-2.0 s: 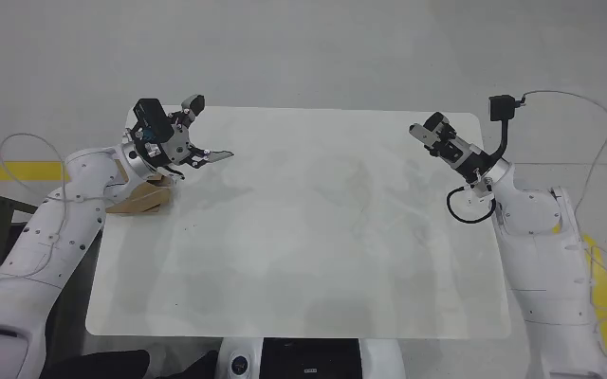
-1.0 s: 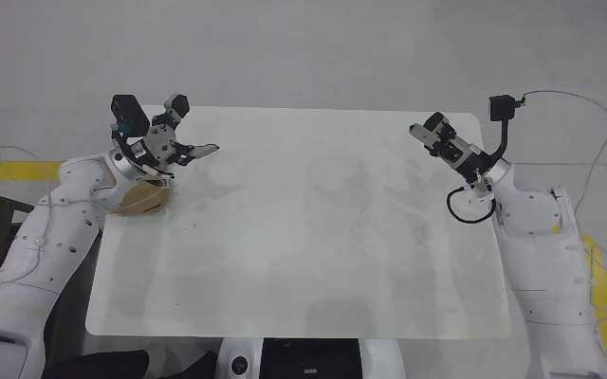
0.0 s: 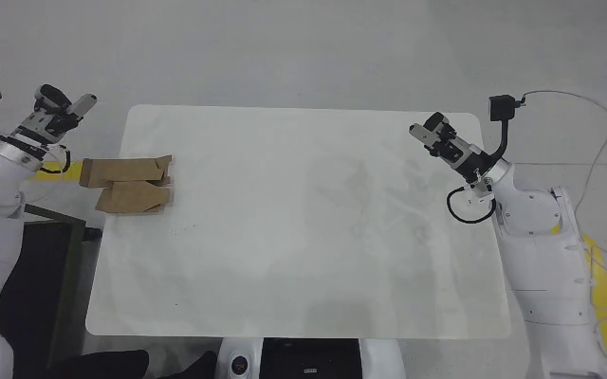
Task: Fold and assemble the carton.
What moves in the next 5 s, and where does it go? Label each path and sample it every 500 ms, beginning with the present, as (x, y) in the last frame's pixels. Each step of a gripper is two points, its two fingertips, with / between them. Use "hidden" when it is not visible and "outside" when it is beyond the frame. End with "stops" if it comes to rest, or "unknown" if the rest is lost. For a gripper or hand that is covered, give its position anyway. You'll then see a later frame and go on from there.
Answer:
brown cardboard carton: (130, 183) (130, 183) (130, 183) (130, 183) (130, 183) (130, 183) (129, 176) (130, 158) (151, 146) (198, 143) (251, 149)
robot's left gripper: (59, 91)/(94, 97) (27, 123)/(45, 109) (26, 158)/(47, 144) (38, 170)/(67, 158) (47, 194)/(76, 172) (76, 199)/(94, 172) (90, 181)/(91, 176) (82, 153)/(82, 153) (89, 125)/(88, 125) (145, 114)/(145, 114) (215, 107)/(215, 107)

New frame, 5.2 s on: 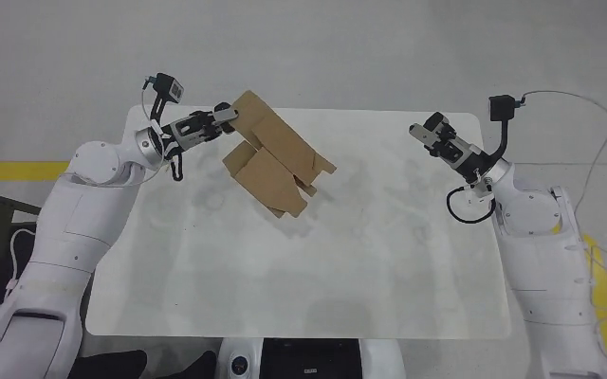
brown cardboard carton: (273, 154) (285, 185) (295, 210) (300, 212) (301, 220) (300, 220) (302, 202) (304, 180) (308, 161) (312, 155) (313, 153)
robot's left gripper: (238, 112)/(238, 112) (275, 144)/(275, 144) (278, 153)/(278, 153) (288, 156)/(288, 155) (293, 166)/(293, 166) (293, 165)/(293, 165) (289, 155)/(287, 153) (262, 136)/(258, 124) (271, 158)/(266, 136) (280, 174)/(277, 151) (286, 168)/(285, 167)
robot's right gripper: (411, 130)/(422, 118) (411, 130)/(422, 118) (387, 157)/(377, 151) (351, 180)/(331, 178) (323, 193)/(314, 188) (304, 201)/(301, 198) (299, 198)/(298, 198) (311, 165)/(311, 165) (319, 141)/(319, 141) (322, 136)/(322, 136) (324, 135)/(324, 135)

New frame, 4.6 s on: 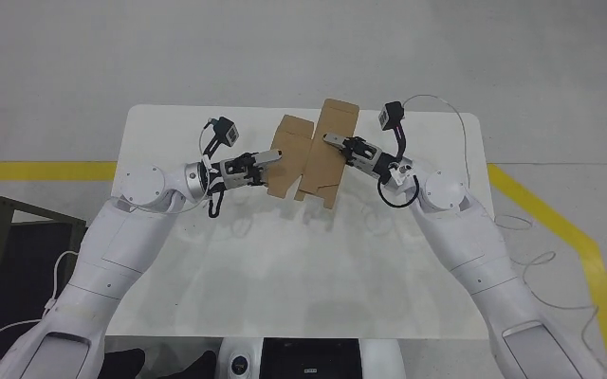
brown cardboard carton: (313, 154) (313, 153) (303, 172) (293, 192) (298, 217) (297, 223) (296, 224) (299, 209) (302, 190) (305, 173) (305, 161)
robot's left gripper: (281, 173)/(279, 152) (285, 168)/(285, 168) (273, 173)/(273, 173) (258, 198)/(257, 197) (263, 220)/(263, 220) (265, 226)/(265, 226) (265, 225)/(265, 225) (264, 224)/(264, 224) (251, 205)/(247, 191) (261, 182)/(257, 159) (247, 164)/(242, 149)
robot's right gripper: (323, 135)/(323, 136) (324, 135)/(324, 135) (348, 132)/(344, 146) (368, 165)/(357, 168) (355, 182)/(345, 186) (343, 196)/(335, 197) (331, 203)/(326, 203) (327, 205)/(327, 205) (339, 189)/(339, 189) (335, 162)/(335, 162) (338, 156)/(338, 156)

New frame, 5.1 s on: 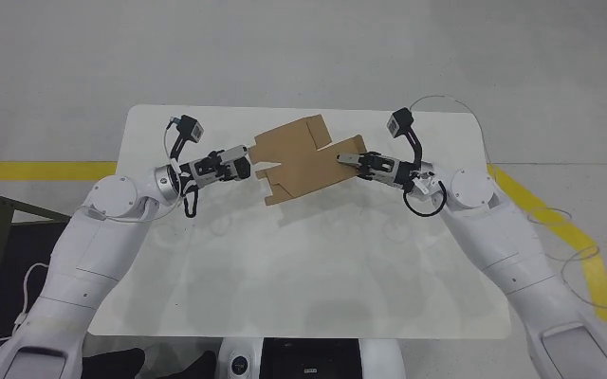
brown cardboard carton: (305, 159) (302, 163) (299, 166) (296, 168) (296, 168) (295, 170) (294, 171) (293, 171) (291, 187) (289, 203) (289, 209)
robot's left gripper: (249, 165)/(244, 148) (255, 164)/(244, 142) (253, 152)/(235, 124) (259, 156)/(247, 132) (261, 160)/(255, 143) (262, 162)/(261, 155) (261, 160)/(261, 157) (259, 158)/(259, 158) (259, 175)/(259, 175) (264, 193)/(264, 193) (266, 193)/(266, 193)
robot's right gripper: (336, 157)/(336, 157) (335, 162)/(335, 163) (331, 166)/(331, 166) (327, 164)/(327, 164) (327, 163)/(327, 163) (325, 164)/(326, 164) (325, 166)/(325, 166) (337, 158)/(339, 167) (367, 149)/(359, 153) (334, 175)/(319, 177) (317, 195)/(306, 195)

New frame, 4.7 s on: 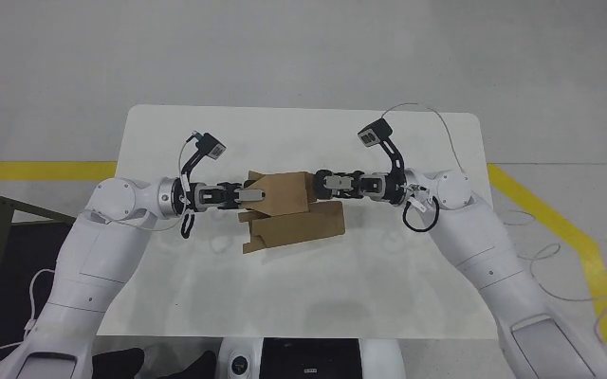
brown cardboard carton: (288, 209) (289, 209) (289, 209) (290, 208) (294, 208) (296, 204) (297, 202) (293, 204) (294, 203) (297, 202) (299, 198)
robot's left gripper: (266, 195)/(266, 195) (265, 193)/(265, 193) (267, 195)/(267, 195) (268, 198)/(267, 198) (268, 198)/(264, 197) (264, 194)/(247, 185) (264, 187)/(234, 168) (275, 191)/(253, 173) (271, 180)/(250, 165) (258, 175)/(243, 162) (259, 173)/(245, 159)
robot's right gripper: (328, 182)/(313, 184) (314, 196)/(303, 196) (302, 194)/(295, 196) (296, 195)/(291, 196) (292, 199)/(292, 199) (294, 196)/(294, 196) (293, 192)/(293, 192) (286, 196)/(286, 196) (288, 193)/(288, 193) (294, 193)/(294, 193) (287, 199)/(287, 199)

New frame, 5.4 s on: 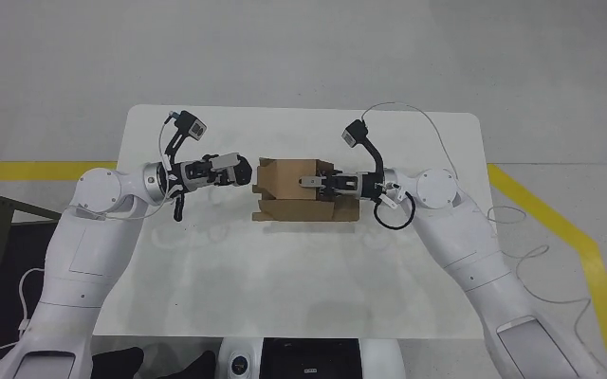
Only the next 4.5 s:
brown cardboard carton: (303, 191) (291, 201) (283, 208) (279, 212) (283, 204) (293, 188) (302, 172) (306, 168) (306, 171) (307, 174)
robot's left gripper: (251, 170)/(238, 157) (255, 169)/(240, 154) (261, 169)/(244, 153) (264, 172)/(246, 156) (257, 166)/(242, 153) (259, 169)/(244, 159) (263, 175)/(249, 166) (271, 184)/(254, 174) (271, 183)/(254, 174) (263, 176)/(250, 164)
robot's right gripper: (299, 181)/(299, 182) (287, 192)/(287, 192) (277, 200)/(277, 200) (272, 203)/(272, 203) (287, 188)/(287, 188) (297, 171)/(297, 171) (300, 159)/(300, 159) (305, 150)/(305, 150) (306, 150)/(306, 150) (307, 156)/(307, 156)

